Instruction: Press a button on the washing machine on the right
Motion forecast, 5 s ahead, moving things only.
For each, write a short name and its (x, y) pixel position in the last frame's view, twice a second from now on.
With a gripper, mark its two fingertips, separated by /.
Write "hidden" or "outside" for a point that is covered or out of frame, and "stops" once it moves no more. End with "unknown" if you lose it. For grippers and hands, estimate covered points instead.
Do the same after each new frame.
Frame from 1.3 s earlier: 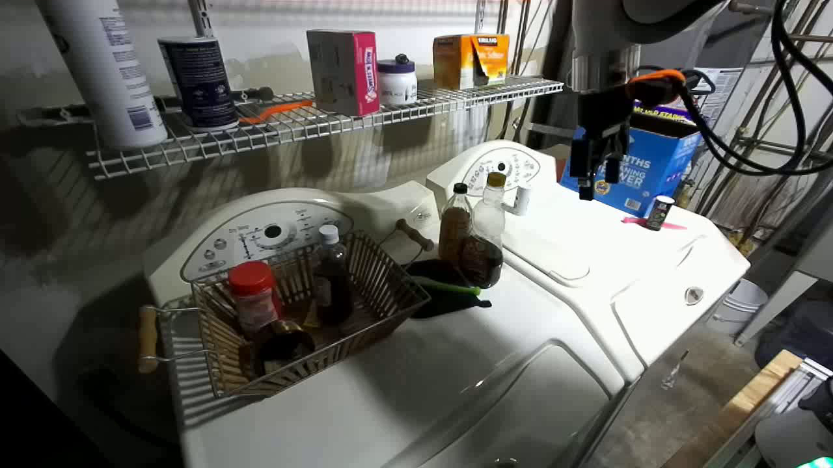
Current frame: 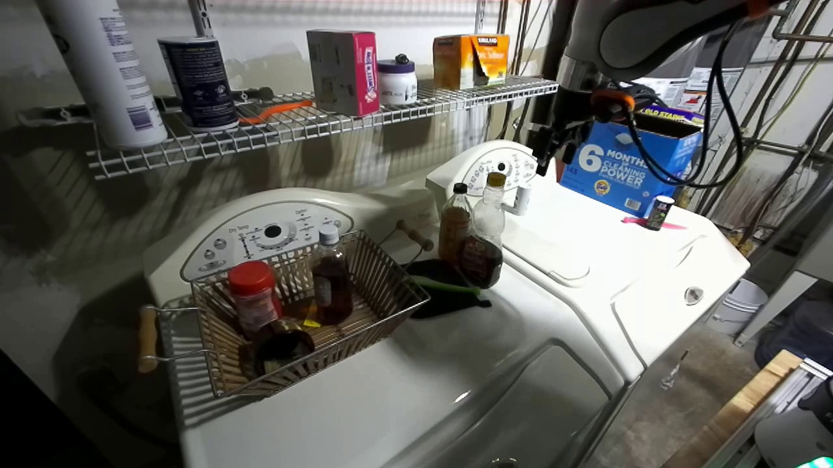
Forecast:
gripper: (567, 162)/(542, 173) (521, 170)/(510, 173) (501, 174)/(500, 174) (499, 175)/(498, 175) (493, 187)/(493, 188) (487, 186)/(487, 186) (480, 186)/(479, 186) stops

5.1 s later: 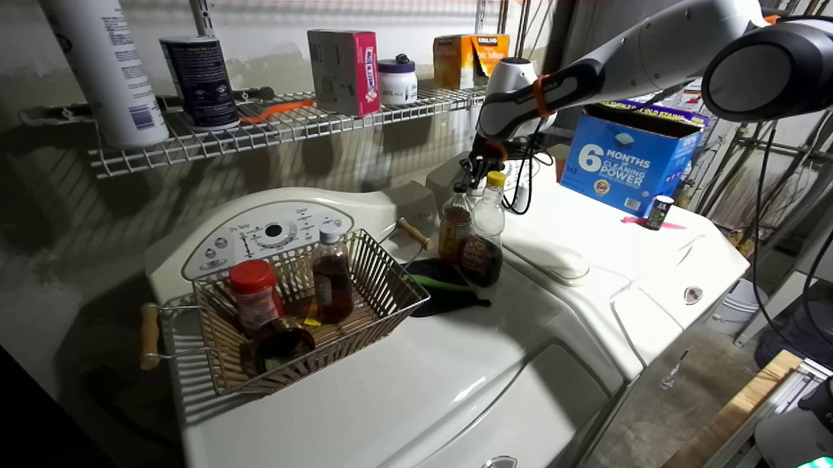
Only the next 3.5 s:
gripper: (474, 187)/(474, 187) (474, 187)/(474, 187) (482, 184)/(482, 184) (502, 180)/(501, 181) (542, 173)/(532, 177) (564, 158)/(557, 165) stops

